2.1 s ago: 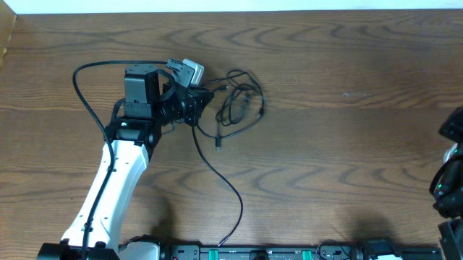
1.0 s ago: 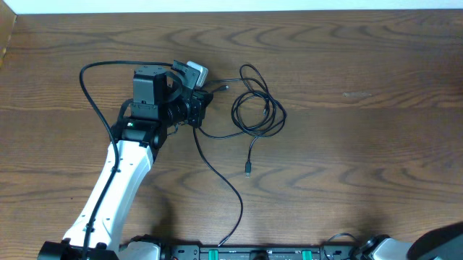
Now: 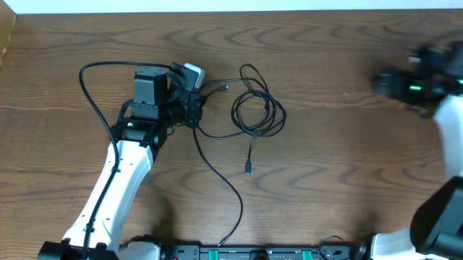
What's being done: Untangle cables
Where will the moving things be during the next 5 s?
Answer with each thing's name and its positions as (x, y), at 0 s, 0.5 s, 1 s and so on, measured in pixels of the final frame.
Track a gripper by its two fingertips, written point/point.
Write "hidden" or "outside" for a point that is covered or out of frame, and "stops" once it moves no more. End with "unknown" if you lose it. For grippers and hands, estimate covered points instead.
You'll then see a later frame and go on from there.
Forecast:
long black cable: (255, 113) (255, 113) (255, 113) (255, 113) (254, 113) (251, 113) (261, 105) (275, 94) (284, 89) (283, 92) (283, 95)
short black cable: (221, 150) (221, 150) (221, 150) (221, 150) (221, 150) (221, 151) (234, 140) (250, 127) (262, 128) (265, 141) (264, 141)
robot's left gripper: (200, 95)/(206, 98) (201, 100)/(218, 110) (204, 103)/(221, 113) (204, 104)/(221, 113) (204, 104)/(221, 113) (204, 104)/(220, 114) (204, 105)/(220, 114) (236, 110)/(238, 111) (261, 102)/(262, 103) (259, 77)/(274, 97) (274, 82)/(280, 90)
robot's right gripper: (369, 79)/(401, 88) (290, 117)/(320, 101) (267, 135)/(292, 116) (257, 123)/(285, 109) (262, 110)/(283, 113) (273, 115)/(273, 115) (297, 57)/(297, 57) (313, 40)/(313, 40) (278, 51)/(278, 51) (277, 53)/(277, 53) (277, 61)/(277, 61)

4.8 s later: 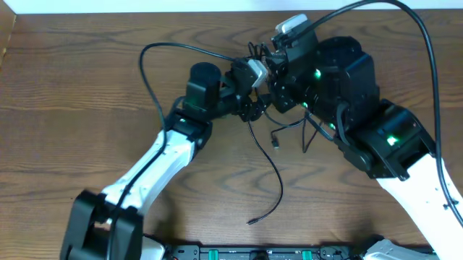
long black cable: (282, 94) (285, 96) (296, 87) (280, 109) (246, 114) (231, 108) (228, 116) (228, 120) (226, 122) stops
short black cable: (265, 141) (264, 141) (229, 123) (192, 119) (187, 117) (190, 110) (190, 110) (182, 115) (178, 118) stops
robot's left gripper: (265, 74)/(280, 94) (267, 91)/(267, 91) (226, 79)/(227, 80) (193, 75)/(194, 75) (196, 71)/(197, 71) (205, 54)/(206, 55) (175, 29)/(208, 42) (130, 34)/(172, 35) (41, 63)/(86, 46) (22, 76)/(69, 53) (22, 78)/(68, 54)
robot's right gripper: (270, 59)/(270, 59) (308, 57)/(308, 57) (387, 53)/(387, 53) (415, 65)/(415, 65) (343, 63)/(384, 59) (272, 127)/(297, 97) (248, 137)/(269, 102) (229, 152)/(247, 119) (210, 149)/(227, 116) (189, 132)/(215, 115) (182, 125)/(207, 111)

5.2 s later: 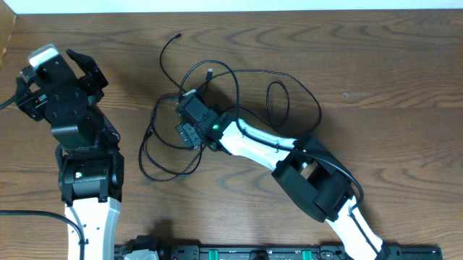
long black cable: (226, 123) (226, 123) (226, 123) (226, 123) (231, 124) (246, 126) (249, 123) (251, 120) stops
short black cable: (177, 119) (177, 119) (177, 119) (177, 119) (184, 125) (201, 141) (226, 121) (251, 102) (272, 86) (277, 81) (286, 85)
robot's left gripper: (23, 77)/(70, 53) (27, 75)/(73, 52) (29, 73)/(76, 51) (30, 74)/(76, 52) (29, 74)/(76, 52) (29, 75)/(76, 53) (47, 80)/(91, 59) (105, 65)/(146, 60) (197, 76)/(215, 102) (270, 100)/(265, 137) (310, 112)/(308, 148)
robot's right gripper: (184, 129)/(208, 115) (188, 119)/(211, 106) (191, 111)/(211, 101) (193, 108)/(205, 101) (198, 117)/(198, 117) (217, 116)/(217, 116) (289, 28)/(289, 28) (300, 16)/(300, 16) (301, 14)/(301, 14) (305, 22)/(305, 22) (310, 30)/(310, 30)

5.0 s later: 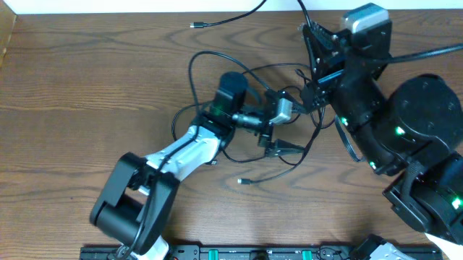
long black cable: (255, 118) (255, 120) (254, 119) (252, 116) (249, 112) (248, 108) (255, 108) (262, 110) (268, 112) stops
short black cable: (286, 85) (286, 87) (286, 86) (286, 84) (294, 80) (324, 75) (362, 93) (365, 108) (326, 117) (337, 120) (340, 123)
robot's left gripper: (310, 112)/(306, 149) (298, 89)/(311, 119) (310, 76)/(325, 106) (311, 63)/(329, 85) (293, 78)/(294, 78) (256, 82)/(257, 82) (257, 82)/(258, 83) (256, 84)/(258, 85) (282, 70)/(296, 87) (311, 85)/(318, 109) (311, 92)/(319, 117)
robot's right gripper: (309, 29)/(309, 29) (315, 33)/(315, 33) (315, 34)/(315, 34) (314, 39)/(314, 39) (321, 39)/(321, 39) (414, 2)/(414, 2) outside (420, 7)/(420, 7) (368, 11)/(368, 11) (380, 15)/(380, 15) (383, 22)/(383, 22)

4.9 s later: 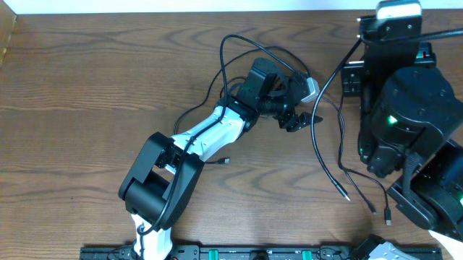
long black cable: (269, 113) (269, 113) (268, 112) (269, 115) (270, 118) (271, 118) (271, 118) (268, 117) (256, 107) (242, 100) (234, 96)
short black cable: (340, 123) (343, 126) (340, 124) (341, 128) (343, 131) (344, 131) (344, 129) (342, 123) (327, 102) (319, 86) (362, 83)
robot's left gripper: (315, 95)/(321, 119) (292, 78)/(306, 108) (290, 67)/(300, 99) (303, 72)/(308, 105) (322, 90)/(323, 119) (331, 104)/(334, 126) (330, 108)/(332, 125) (326, 119)/(326, 120) (261, 68)/(262, 69) (203, 52)/(204, 53) (178, 56)/(179, 56)
robot's right gripper: (382, 21)/(382, 21) (385, 23)/(385, 23) (383, 24)/(383, 24) (383, 25)/(383, 25) (383, 25)/(383, 25) (382, 27)/(382, 27) (382, 27)/(382, 27) (382, 27)/(382, 27) (382, 28)/(382, 28) (382, 28)/(382, 28) (452, 35)/(452, 35)

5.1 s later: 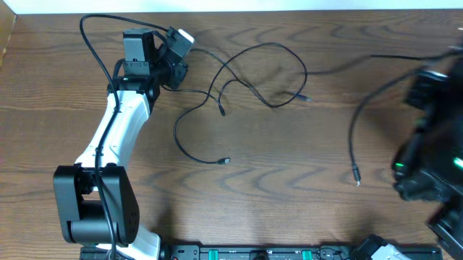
long black cable: (233, 95) (237, 95) (241, 97) stops
short black cable: (373, 83) (418, 148) (374, 115) (398, 121) (422, 127) (422, 123) (424, 128) (426, 132) stops
robot's left gripper: (180, 56)/(181, 57) (210, 67)/(211, 68) (242, 76)/(258, 103) (241, 80)/(258, 109) stops
robot's right gripper: outside outside (439, 41)/(439, 41) outside outside outside outside (458, 82)/outside (401, 108)/(438, 122) (379, 121)/(410, 133) (378, 126)/(401, 135)

